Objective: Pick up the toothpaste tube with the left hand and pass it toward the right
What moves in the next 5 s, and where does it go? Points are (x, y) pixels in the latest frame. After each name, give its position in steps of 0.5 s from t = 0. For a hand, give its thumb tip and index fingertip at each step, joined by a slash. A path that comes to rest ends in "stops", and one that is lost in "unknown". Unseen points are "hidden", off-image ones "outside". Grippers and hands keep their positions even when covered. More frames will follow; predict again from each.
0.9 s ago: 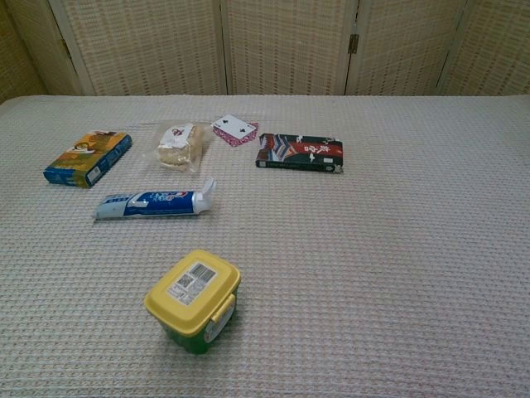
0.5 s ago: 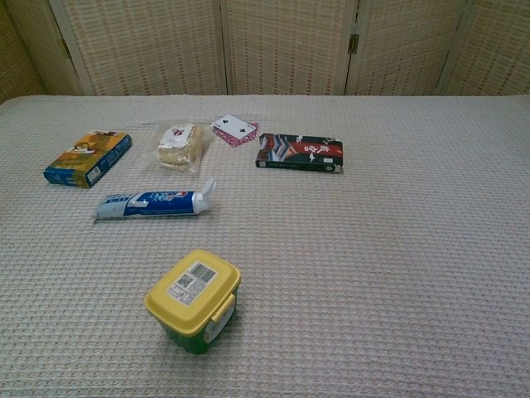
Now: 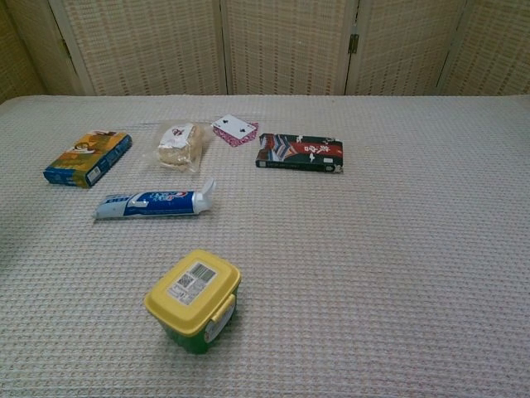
blue toothpaste tube: (156, 204) (156, 204) (156, 204) (155, 203) (154, 203) (152, 201) (157, 195) (173, 171) (215, 155) (240, 155) (240, 151)
left robot hand: outside (75, 174)/(101, 123) (121, 201)/(141, 157) (137, 209)/(148, 174) (138, 209)/(144, 185) (137, 208)/(139, 190) (142, 203)/(138, 186) (155, 183)/(156, 164) (191, 167)/(196, 146) (216, 168)/(219, 145) (216, 164)/(218, 141)
right robot hand: outside outside outside outside outside outside outside outside (483, 125)/(413, 31) (373, 153)/(312, 91) (360, 163)/(302, 106)

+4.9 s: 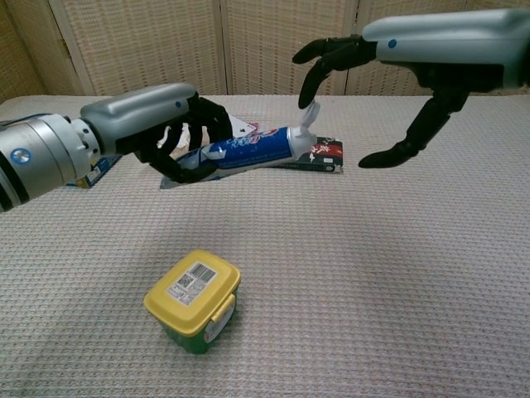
blue toothpaste tube: (241, 153) (237, 141) (237, 128) (250, 112) (260, 102) (260, 93) (257, 87) (250, 87) (209, 123) (165, 176) (151, 197)
left robot hand: (218, 166)/(219, 143) (211, 156)/(213, 133) (209, 146)/(209, 122) (221, 137)/(221, 112) (230, 130)/(229, 102) (232, 123)/(230, 96) (231, 116)/(227, 89) (225, 117)/(220, 90) (188, 143)/(185, 121) (148, 184)/(154, 159) (133, 202)/(154, 168)
right robot hand: (359, 164)/(301, 107) (361, 159)/(306, 101) (359, 149)/(310, 82) (331, 119)/(303, 25) (278, 92)/(264, 11) (255, 71)/(252, 4) (238, 48)/(252, 3) (248, 35)/(264, 1) (322, 11)/(347, 0) (409, 44)/(446, 0) (455, 75)/(493, 0)

